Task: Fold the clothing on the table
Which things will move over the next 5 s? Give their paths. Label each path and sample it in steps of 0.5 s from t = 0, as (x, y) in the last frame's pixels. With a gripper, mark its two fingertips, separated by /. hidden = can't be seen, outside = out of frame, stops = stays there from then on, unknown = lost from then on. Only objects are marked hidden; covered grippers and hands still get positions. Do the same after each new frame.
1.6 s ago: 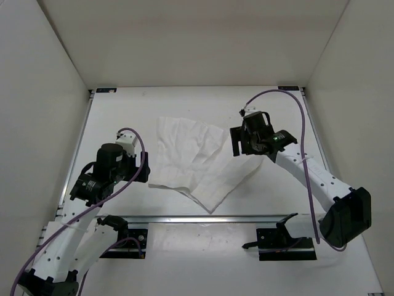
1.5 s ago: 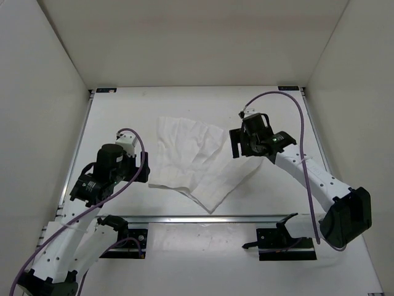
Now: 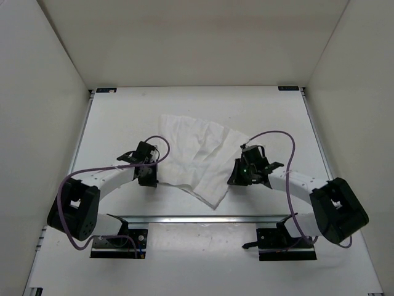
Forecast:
white pleated skirt: (202, 158) (199, 145) (201, 144) (200, 137) (198, 141) (199, 154) (202, 159) (205, 165) (208, 168) (209, 159) (208, 156)
left gripper: (156, 186)/(155, 186) (166, 184)/(157, 186) (168, 178)/(161, 180) (166, 150)/(164, 153) (160, 120)/(158, 122) (157, 123)/(156, 126) (160, 150)/(159, 153) (163, 178)/(162, 180) (165, 181)/(164, 184) (171, 143)/(168, 145) (167, 147)/(158, 150)
right gripper: (228, 183)/(230, 184) (230, 166)/(238, 168) (227, 178)/(234, 179) (229, 156)/(232, 157) (233, 121)/(235, 123) (235, 124)/(237, 125) (238, 153)/(239, 155) (240, 182)/(242, 184) (245, 188)/(246, 191) (244, 146)/(250, 149) (245, 154)/(257, 160)

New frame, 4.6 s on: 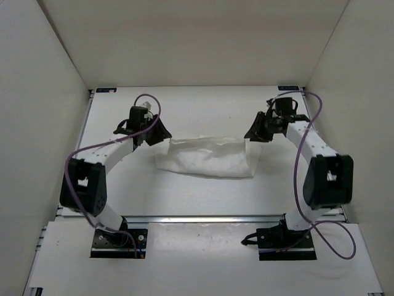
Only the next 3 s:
white pleated skirt: (209, 157) (208, 155) (208, 156) (214, 152) (214, 150) (208, 152) (206, 152)
left gripper: (172, 136)/(169, 138) (166, 149)/(156, 153) (162, 163)/(156, 166) (175, 163)/(174, 165) (188, 163)/(186, 165) (184, 165)/(178, 168) (180, 168)/(171, 172)
right gripper: (244, 138)/(251, 141) (245, 157)/(258, 164) (245, 174)/(252, 178) (244, 152)/(246, 154) (216, 147)/(219, 148) (186, 158)/(193, 158) (180, 160)/(190, 158)

